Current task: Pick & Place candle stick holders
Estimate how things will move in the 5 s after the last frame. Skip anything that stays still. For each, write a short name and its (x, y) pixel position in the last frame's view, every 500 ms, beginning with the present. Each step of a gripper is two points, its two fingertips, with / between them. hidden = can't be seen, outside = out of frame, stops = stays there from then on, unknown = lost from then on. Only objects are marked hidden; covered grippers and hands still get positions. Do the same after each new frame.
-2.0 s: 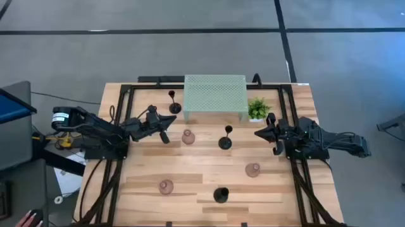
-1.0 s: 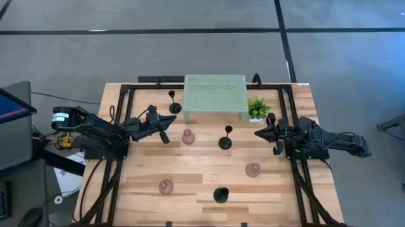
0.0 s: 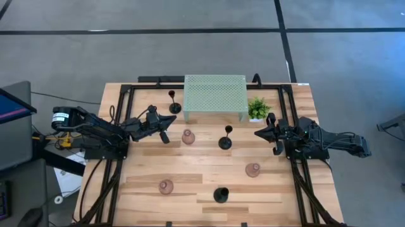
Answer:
robot's left gripper: (177, 116)/(177, 117) (177, 116)/(177, 117) (176, 116)/(177, 117) (177, 117)/(177, 117) (173, 121)/(173, 121) (169, 123)/(169, 123) stops

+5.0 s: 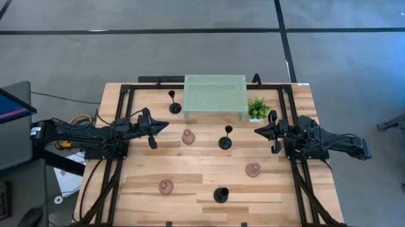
robot's left gripper: (169, 123)/(169, 123) (169, 123)/(169, 123) (169, 123)/(169, 123) (169, 123)/(169, 123) (169, 123)/(169, 123) (169, 123)/(169, 123) (168, 119)/(168, 119) (167, 117)/(167, 118) (168, 119)/(169, 120) (171, 124)/(171, 125) (171, 132)/(171, 132)
robot's right gripper: (254, 131)/(254, 131) (256, 129)/(256, 129) (256, 132)/(256, 132) (257, 132)/(257, 132) (256, 133)/(256, 133) (255, 134)/(255, 134) (255, 134)/(255, 134) (255, 134)/(255, 134) (255, 134)/(255, 134) (254, 138)/(254, 138) (251, 145)/(251, 145)

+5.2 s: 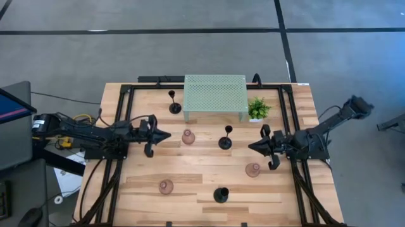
robot's left gripper: (171, 136)/(171, 136) (167, 151)/(167, 151) stops
robot's right gripper: (248, 147)/(248, 147) (243, 165)/(243, 165) (235, 182)/(235, 182) (228, 187)/(228, 186) (230, 192)/(229, 186) (230, 191)/(229, 186) (229, 193)/(228, 188) (218, 205)/(218, 200) (220, 205)/(220, 200) (218, 198)/(218, 193) (215, 195)/(214, 191)

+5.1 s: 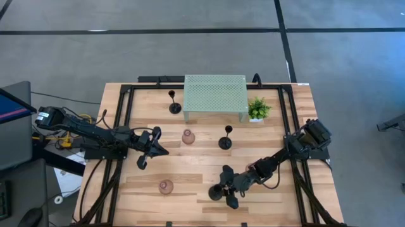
tall black candlestick holder: (216, 192) (215, 188) (215, 180) (212, 171) (211, 165) (210, 162) stops
robot's left gripper: (169, 153)/(168, 154) (169, 153)/(168, 154) (170, 150)/(170, 151) (185, 152)/(184, 153) (200, 152)/(199, 157) (208, 152)/(206, 160) (211, 153)/(210, 161) (215, 155)/(214, 161) (215, 157)/(214, 159) stops
robot's right gripper: (214, 195)/(214, 190) (213, 193)/(213, 192) (213, 185)/(213, 185) (209, 176)/(209, 176) (208, 170)/(208, 169) (207, 164)/(207, 164) (207, 163)/(207, 163) (207, 163)/(207, 163) (207, 163)/(207, 163) (207, 163)/(207, 163) (210, 168)/(210, 164)

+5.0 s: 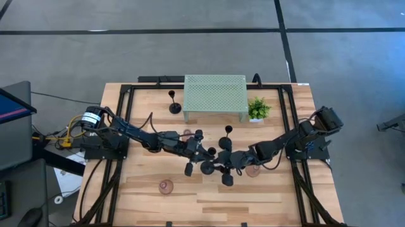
tall black candlestick holder: (209, 162) (204, 137) (199, 111) (196, 87) (197, 72) stops
robot's left gripper: (214, 158)/(214, 159) (209, 147)/(209, 147) (199, 108)/(199, 109) (199, 73)/(200, 74) (199, 62)/(200, 62) (200, 60)/(200, 60) (200, 62)/(200, 62) (199, 62)/(201, 64) stops
robot's right gripper: (210, 168)/(210, 164) (221, 173)/(221, 173) stops

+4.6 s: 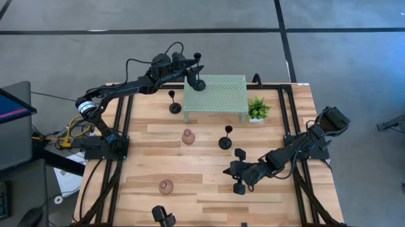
robot's left gripper: (199, 61)/(203, 67) (197, 59)/(202, 65) (187, 70)/(191, 77) (190, 109)/(190, 113) (181, 154)/(181, 154) (167, 173)/(167, 173) (166, 175)/(165, 176) (166, 175)/(165, 176) (176, 160)/(176, 160) stops
robot's right gripper: (223, 173)/(223, 173) (223, 173)/(223, 173) (223, 173)/(223, 173) (223, 173)/(223, 173) (226, 171)/(226, 171) (229, 165)/(229, 165) (227, 160)/(227, 160) (224, 151)/(226, 148) (223, 145)/(228, 139) (224, 148)/(228, 143) (225, 147)/(228, 143)

